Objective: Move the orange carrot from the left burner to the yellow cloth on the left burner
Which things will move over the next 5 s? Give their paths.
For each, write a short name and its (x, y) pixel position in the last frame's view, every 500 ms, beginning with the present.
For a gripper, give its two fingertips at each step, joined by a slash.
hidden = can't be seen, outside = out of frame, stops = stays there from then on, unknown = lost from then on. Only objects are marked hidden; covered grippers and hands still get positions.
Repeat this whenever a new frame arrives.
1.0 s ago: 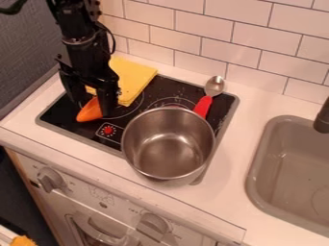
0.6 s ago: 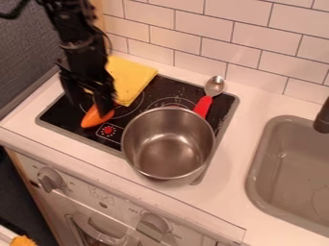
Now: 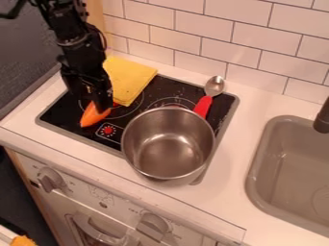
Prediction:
orange toy carrot: (95, 114) (94, 115) (90, 121) (87, 127) (84, 137) (83, 150) (83, 151) (81, 151) (79, 146) (74, 141) (69, 140)
black robot gripper: (80, 99)/(102, 112) (84, 107)/(109, 119) (86, 108)/(110, 121) (87, 110)/(112, 122) (86, 111)/(112, 123) (80, 114)/(106, 127) (69, 128)/(91, 144) (73, 138)/(92, 156) (81, 135)/(98, 150) (81, 132)/(98, 145) (83, 134)/(100, 146)

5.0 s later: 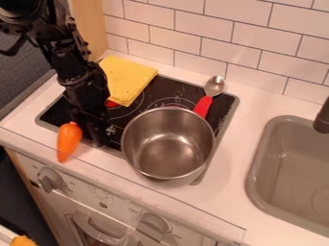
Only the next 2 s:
orange toy carrot: (69, 140) (62, 138) (56, 137) stops
black robot gripper: (83, 134)/(100, 146) (79, 132)/(104, 148) (68, 128)/(94, 146) (54, 135)/(76, 150) (40, 142)/(58, 155)

